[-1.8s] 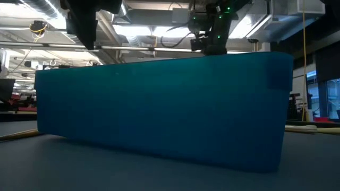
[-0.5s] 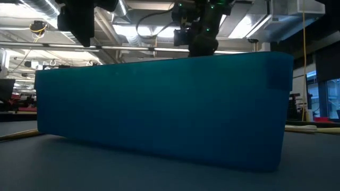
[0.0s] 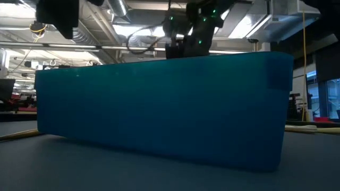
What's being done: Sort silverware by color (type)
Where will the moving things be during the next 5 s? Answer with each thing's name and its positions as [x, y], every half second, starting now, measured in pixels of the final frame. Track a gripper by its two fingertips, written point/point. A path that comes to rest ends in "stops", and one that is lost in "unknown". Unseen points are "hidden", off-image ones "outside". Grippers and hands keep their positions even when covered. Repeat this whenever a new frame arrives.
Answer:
blue plastic bin: [165, 110] [165, 110] [165, 110] [165, 110] [165, 110] [165, 110] [165, 110] [165, 110] [165, 110] [190, 112] [190, 112]
robot's left gripper: [70, 38]/[74, 27] [63, 34]/[66, 22] [62, 34]/[66, 22] [62, 34]/[66, 22] [65, 41]/[72, 31] [52, 56]/[63, 51] [54, 88]/[66, 85] [57, 113]/[71, 110] [45, 117]/[61, 113] [36, 136]/[55, 132] [32, 137]/[51, 133]
robot's right gripper: [185, 95]/[185, 95] [189, 119]/[189, 118] [184, 123]/[184, 123] [184, 123]/[184, 123] [183, 123]/[183, 122] [181, 98]/[181, 98] [195, 65]/[194, 67] [204, 45]/[202, 48] stops

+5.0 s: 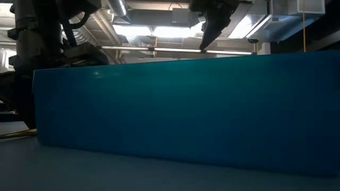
robot's left gripper: [32, 137]/[51, 133] [34, 137]/[44, 135] [38, 137]/[41, 136] [41, 136]/[43, 136] [41, 131]/[43, 131] [43, 125]/[45, 125] [46, 110]/[46, 110] [55, 110]/[55, 110] [54, 110]/[54, 110] [46, 111]/[50, 110] [53, 111]/[60, 109]
robot's right gripper: [203, 45]/[202, 48] [204, 45]/[202, 48] [213, 41]/[211, 44] [233, 51]/[231, 54] [239, 65]/[237, 68] stops

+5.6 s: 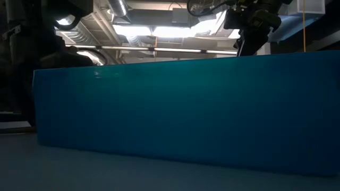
wooden utensil: [23, 130] [23, 130] [23, 130] [24, 127] [24, 124] hidden [117, 41] [151, 13] [163, 30] [183, 49] [193, 54]
robot's left gripper: [41, 133]/[48, 132] [37, 134]/[44, 134] [39, 134]/[41, 134] [39, 129]/[40, 129] [44, 113]/[46, 113] [88, 72]/[88, 72] [138, 21]/[138, 20] outside [163, 33]/[163, 32] [150, 85]/[149, 84] [151, 72]/[150, 71]

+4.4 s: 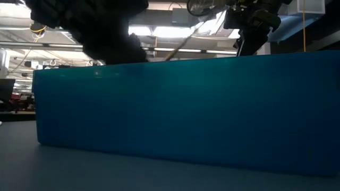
wooden utensil: [180, 47] [195, 57] [182, 42] hidden hidden hidden hidden hidden hidden hidden hidden
robot's left gripper: [155, 75]/[154, 74] [149, 83]/[148, 82] [153, 56]/[152, 55] [142, 109]/[141, 109] [149, 124]/[147, 122] [153, 123]/[150, 120] [157, 123]/[153, 120] [163, 111]/[159, 107] [171, 57]/[168, 48] [174, 30]/[171, 22] [176, 36]/[174, 30]
robot's right gripper: [238, 65]/[235, 67] [238, 65]/[235, 67] [238, 65]/[235, 67] [238, 65]/[235, 67] [238, 65]/[235, 67] [238, 65]/[235, 67] [240, 66]/[237, 68] [257, 56]/[254, 59] [266, 55]/[264, 58] [272, 85]/[272, 87] [279, 108]/[281, 109]

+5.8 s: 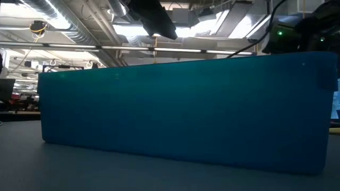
robot's left gripper: [176, 37]/[174, 31] [176, 37]/[174, 31] [177, 37]/[175, 31] [177, 37]/[175, 31] [177, 37]/[174, 31] [176, 37]/[174, 31] [168, 25]/[166, 18] [146, 20]/[144, 12] [136, 25]/[134, 17] stops
robot's right gripper: [280, 120]/[283, 121] [285, 130]/[287, 129] [286, 134]/[288, 132] [287, 134]/[288, 133] [287, 134]/[288, 133] [288, 127]/[289, 127] [294, 113]/[295, 113] [286, 90]/[287, 90] [251, 68]/[251, 69] [212, 67]/[213, 68] [194, 90]/[194, 90]

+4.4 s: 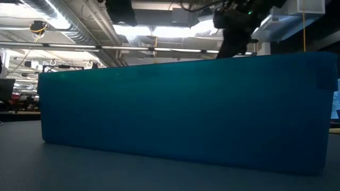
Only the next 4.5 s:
robot's left gripper: [136, 25]/[134, 17] [136, 25]/[134, 17] [136, 25]/[134, 17] [136, 25]/[134, 17] [130, 28]/[130, 19] [95, 32]/[98, 22] [62, 20]/[74, 11] [10, 36]/[31, 34] outside outside
robot's right gripper: [217, 62]/[217, 63] [194, 84]/[194, 85] [196, 113]/[196, 113] [193, 120]/[193, 120] stops

